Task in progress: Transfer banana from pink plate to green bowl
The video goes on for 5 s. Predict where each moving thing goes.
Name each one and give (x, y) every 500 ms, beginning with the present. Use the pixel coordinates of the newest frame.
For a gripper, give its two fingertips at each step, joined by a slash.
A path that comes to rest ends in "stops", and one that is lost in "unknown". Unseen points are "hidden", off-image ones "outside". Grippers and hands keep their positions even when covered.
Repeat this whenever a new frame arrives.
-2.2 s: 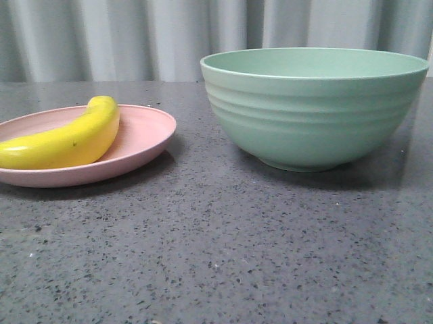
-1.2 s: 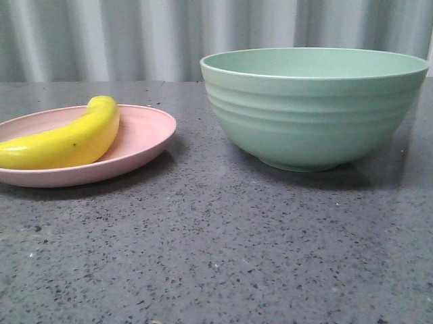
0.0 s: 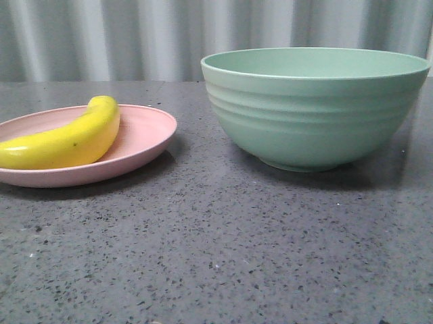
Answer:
yellow banana: (61, 142) (61, 142) (61, 142) (61, 142) (61, 142) (61, 142) (61, 142) (62, 141) (70, 125) (105, 49) (176, 44)
left gripper: outside outside outside outside outside outside (84, 123)/(35, 119) (105, 146)/(62, 134) (106, 128)/(78, 117) (158, 44)/(125, 35) (243, 35)/(202, 24)

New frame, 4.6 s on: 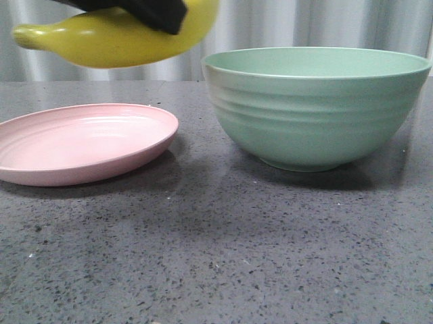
yellow banana: (122, 35) (189, 46) (189, 46) (192, 50) (225, 13) (275, 46) (320, 87) (317, 89) (312, 93) stops
left gripper: (179, 28)/(145, 19) (258, 37)/(216, 26) (260, 38)/(217, 26) (267, 24)/(198, 14) outside outside outside outside outside outside outside
right gripper: outside outside (299, 44)/(318, 10) (297, 35)/(310, 6) outside outside (307, 29)/(353, 33) outside outside outside outside

